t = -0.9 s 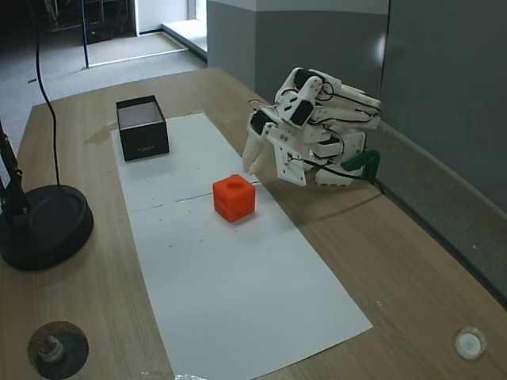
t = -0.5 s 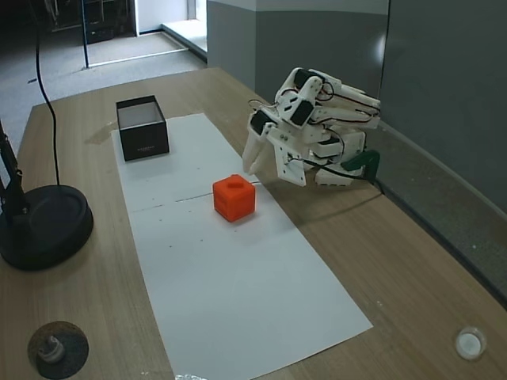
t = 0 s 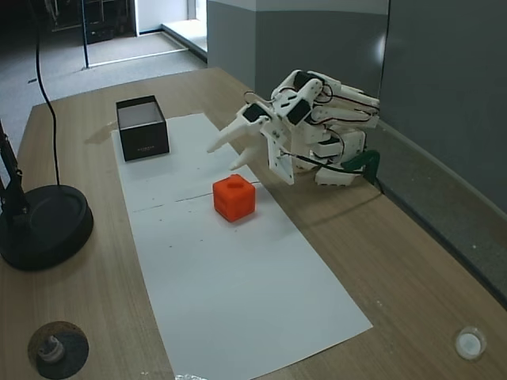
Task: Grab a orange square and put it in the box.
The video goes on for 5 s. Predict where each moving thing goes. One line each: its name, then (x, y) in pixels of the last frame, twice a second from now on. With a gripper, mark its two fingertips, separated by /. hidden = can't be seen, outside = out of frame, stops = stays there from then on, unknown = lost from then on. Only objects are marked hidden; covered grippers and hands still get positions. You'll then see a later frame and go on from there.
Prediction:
orange cube: (234, 198) (234, 198) (234, 198) (235, 197) (206, 166) (161, 93) (146, 69) (146, 87) (146, 106) (145, 127) (147, 131)
white robot gripper: (208, 151)/(231, 169) (209, 169)/(236, 176) (211, 187)/(242, 183) (215, 203)/(246, 190) (190, 174)/(212, 166) (148, 96)/(166, 100) (134, 68)/(151, 78) (133, 85)/(151, 96) (132, 97)/(151, 109) (132, 95)/(152, 108) (153, 103)/(160, 107)

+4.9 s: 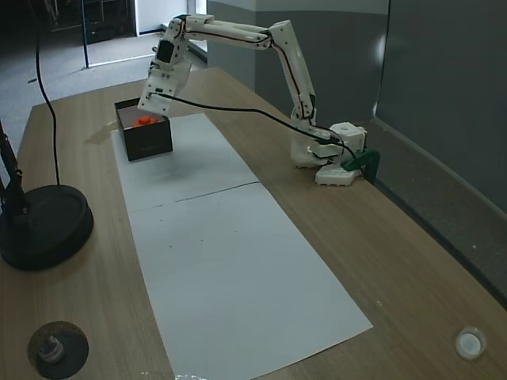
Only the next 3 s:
white robot gripper: (146, 104)/(154, 108) (181, 98)/(187, 102) (216, 92)/(221, 96) (231, 88)/(234, 92) (240, 79)/(242, 84) (243, 115)/(247, 119) (245, 161)/(251, 164)

